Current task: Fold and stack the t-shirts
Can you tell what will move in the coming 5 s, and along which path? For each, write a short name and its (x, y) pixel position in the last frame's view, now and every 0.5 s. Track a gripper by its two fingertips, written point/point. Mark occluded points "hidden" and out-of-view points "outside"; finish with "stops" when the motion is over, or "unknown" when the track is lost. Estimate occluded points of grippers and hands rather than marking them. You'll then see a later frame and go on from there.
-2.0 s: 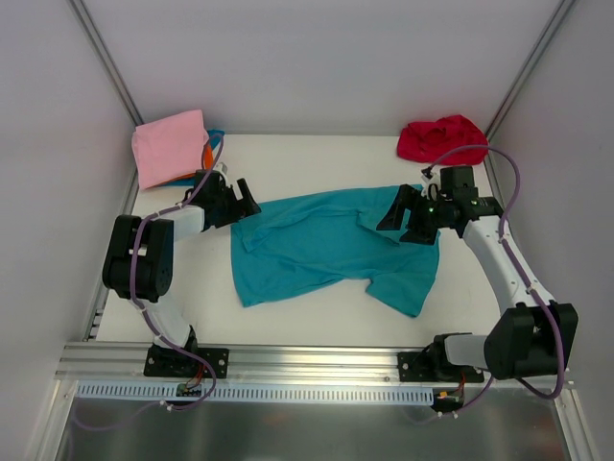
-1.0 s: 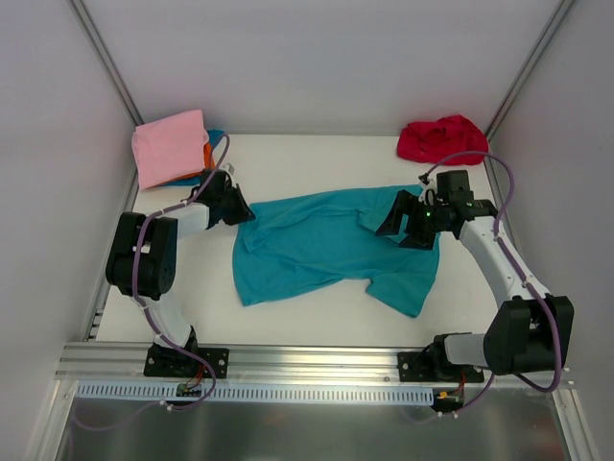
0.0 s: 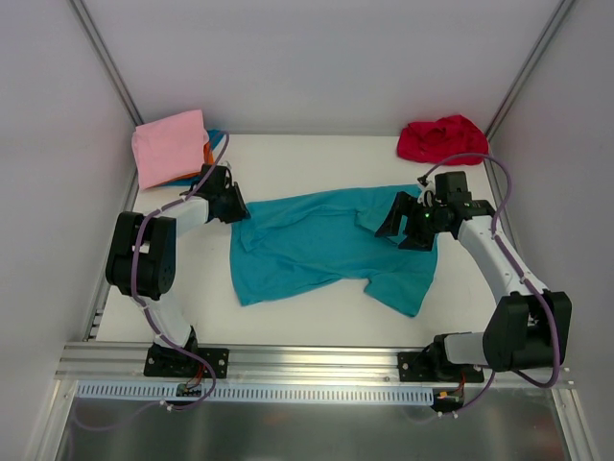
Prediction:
teal t-shirt: (335, 244) (333, 244) (333, 244) (333, 244) (333, 244) (333, 244) (333, 244) (333, 244) (333, 243) (329, 240) (325, 235)
robot's left gripper: (245, 217)/(250, 215) (243, 212)/(243, 211) (239, 205)/(245, 203) (238, 207)/(242, 206) (235, 219)/(243, 216) (233, 221)/(241, 218) (237, 220)/(238, 220) (237, 216)/(238, 216) (234, 203)/(235, 203) (235, 174)/(235, 174) (236, 171)/(252, 164)
robot's right gripper: (377, 235)/(399, 245) (376, 236)/(399, 246) (376, 238)/(399, 248) (376, 239)/(399, 250) (377, 241)/(400, 252) (377, 241)/(400, 252) (377, 242)/(399, 252) (376, 242)/(399, 252) (375, 243)/(401, 254) stops

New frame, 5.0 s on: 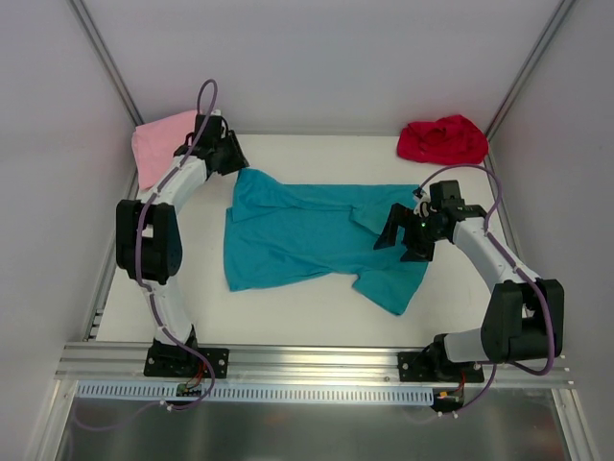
robot's left gripper: (239, 168)/(248, 164) (231, 188)/(251, 180) (229, 201)/(245, 193) (234, 199)/(247, 192) (241, 198)/(243, 197) (241, 189)/(243, 188) (240, 168)/(242, 167) (242, 168)/(244, 167) (241, 167)/(244, 166) (241, 162)/(246, 161) (243, 171)/(252, 168)

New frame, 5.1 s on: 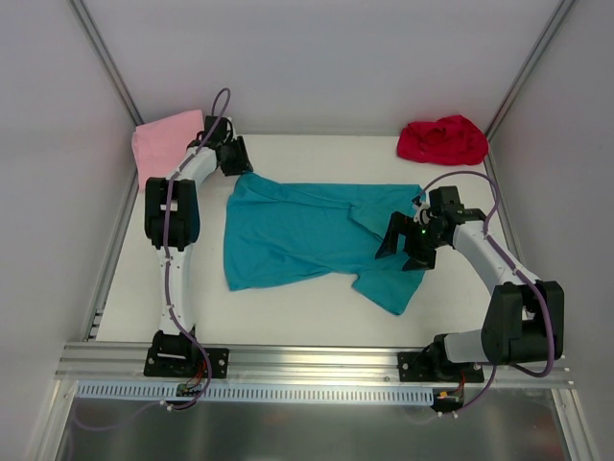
robot's left gripper: (243, 172)/(252, 169) (245, 174)/(247, 173) (244, 175)/(249, 173) (240, 173)/(254, 168) (246, 173)/(247, 173) (247, 170)/(248, 169) (251, 157)/(252, 157) (248, 172)/(249, 172) (256, 197)/(257, 197) (240, 221)/(260, 216) (234, 216)/(261, 207)

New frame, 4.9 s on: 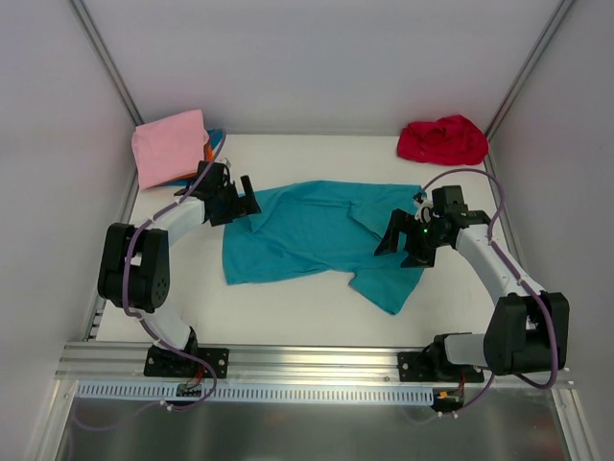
robot's left gripper: (233, 219)/(260, 210) (240, 220)/(265, 210) (253, 214)/(258, 211) (252, 193)/(253, 193) (249, 147)/(249, 147) (249, 192)/(250, 192) (242, 203)/(251, 202) (241, 214)/(260, 209) (249, 210)/(255, 209) (244, 206)/(258, 203) (244, 201)/(258, 197)

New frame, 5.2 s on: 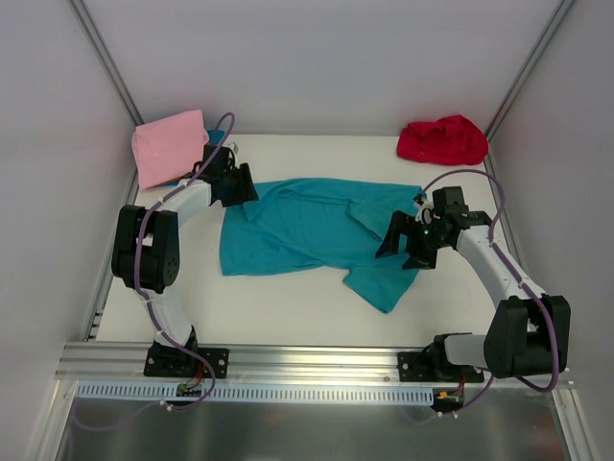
robot's left gripper: (244, 201)/(258, 198) (243, 203)/(257, 199) (243, 207)/(257, 204) (246, 208)/(254, 206) (249, 207)/(250, 206) (247, 177)/(249, 177) (244, 174)/(247, 174) (255, 157)/(257, 157) (254, 165)/(255, 165) (250, 169)/(251, 169) (244, 194)/(245, 194)

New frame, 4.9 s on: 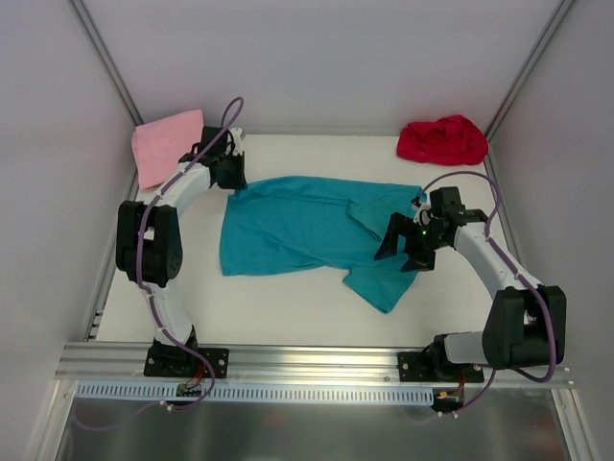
robot's left gripper: (246, 187)/(246, 187) (232, 202)/(241, 202) (216, 224)/(246, 219) (218, 258)/(245, 250) (219, 267)/(247, 260) (218, 269)/(246, 262) (213, 279)/(242, 271) (221, 275)/(242, 269) (236, 274)/(237, 273) (232, 272)/(233, 272) (229, 275)/(230, 275)
robot's right gripper: (376, 258)/(402, 268) (376, 257)/(402, 267) (380, 257)/(406, 266) (379, 293)/(405, 306) (371, 298)/(394, 313) (381, 305)/(381, 305) (381, 302)/(381, 302) (381, 301)/(381, 301) (381, 301)/(381, 301) (396, 291)/(396, 291) (406, 296)/(406, 296)

